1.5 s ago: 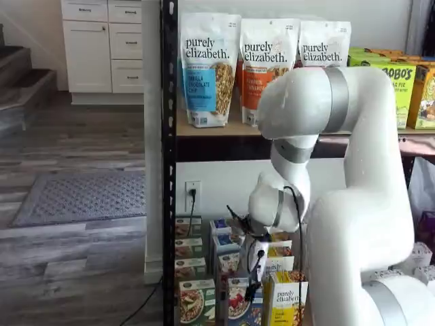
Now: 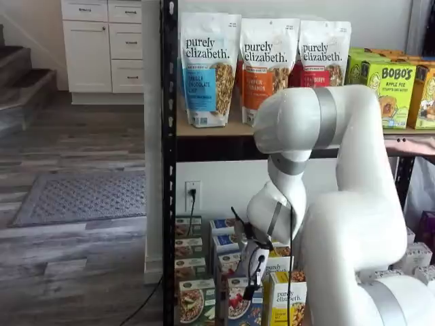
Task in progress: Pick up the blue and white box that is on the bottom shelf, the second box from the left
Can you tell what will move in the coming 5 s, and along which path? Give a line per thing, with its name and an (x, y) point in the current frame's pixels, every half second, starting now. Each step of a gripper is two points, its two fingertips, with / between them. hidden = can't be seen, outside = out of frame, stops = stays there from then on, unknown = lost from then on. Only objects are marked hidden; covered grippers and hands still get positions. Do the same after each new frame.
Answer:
blue and white oatmeal box: (244, 304) (244, 304) (244, 304) (244, 304) (245, 305) (245, 305) (245, 306) (246, 307) (246, 309) (247, 310) (249, 312)
robot gripper: (247, 299)/(244, 289) (246, 299)/(244, 289) (246, 301)/(244, 291) (247, 304)/(245, 294) (247, 305)/(245, 297) (246, 305)/(245, 298) (246, 305)/(245, 298) (245, 305)/(245, 298) (245, 307)/(245, 300) (246, 310)/(245, 303) (248, 313)/(247, 306)

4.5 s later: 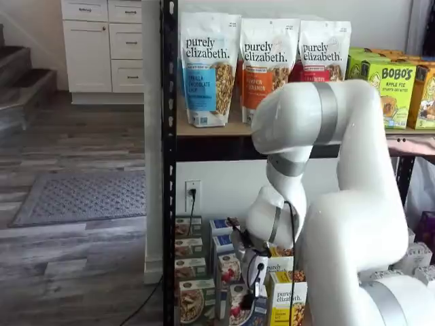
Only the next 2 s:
blue and white oatmeal box: (247, 310) (249, 312) (250, 312) (253, 305) (255, 301)
robot gripper: (246, 310)/(245, 303) (248, 313)/(247, 306) (249, 312)/(248, 305) (252, 305)/(251, 298) (254, 300)/(253, 293)

